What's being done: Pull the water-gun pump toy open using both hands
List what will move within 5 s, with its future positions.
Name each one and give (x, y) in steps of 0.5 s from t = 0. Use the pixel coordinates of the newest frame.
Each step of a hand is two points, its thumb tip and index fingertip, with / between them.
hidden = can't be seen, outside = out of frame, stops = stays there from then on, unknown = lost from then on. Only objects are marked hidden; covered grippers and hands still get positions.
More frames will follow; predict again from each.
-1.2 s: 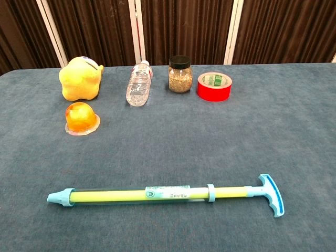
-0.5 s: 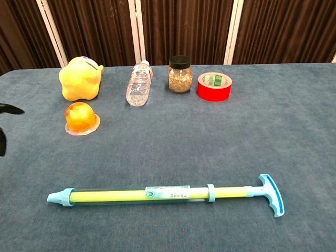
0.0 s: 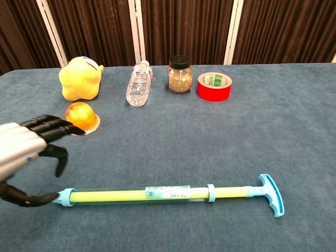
blue and yellow water-gun pump toy: (166, 194) (167, 193) (169, 185) (177, 184) (188, 188) (192, 187) (197, 189) (205, 190) (202, 176) (197, 157) (182, 155)
left robot hand: (58, 195)/(57, 175) (88, 202)/(87, 182) (98, 200)/(95, 181) (107, 203)/(103, 183) (116, 208)/(113, 186) (120, 205)/(116, 184) (121, 208)/(118, 186) (119, 208)/(115, 185) (103, 198)/(98, 174) (74, 187)/(67, 162) (55, 196)/(48, 168)
right robot hand: outside outside outside outside (316, 210)/(294, 162) (274, 210)/(260, 172) (266, 208)/(263, 180) (281, 193)/(294, 180) (308, 174)/(326, 161) (331, 149)/(335, 135) outside

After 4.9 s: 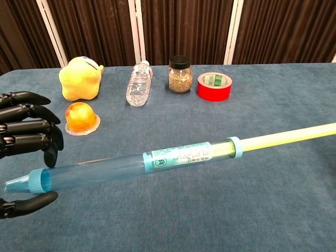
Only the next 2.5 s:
blue and yellow water-gun pump toy: (184, 156) (177, 154) (172, 152) (178, 144) (210, 130) (210, 144)
left robot hand: (57, 195)/(51, 167) (44, 200)/(37, 170) (32, 207)/(22, 178) (18, 203)/(0, 182) (1, 179)/(0, 160) (0, 168)/(0, 144)

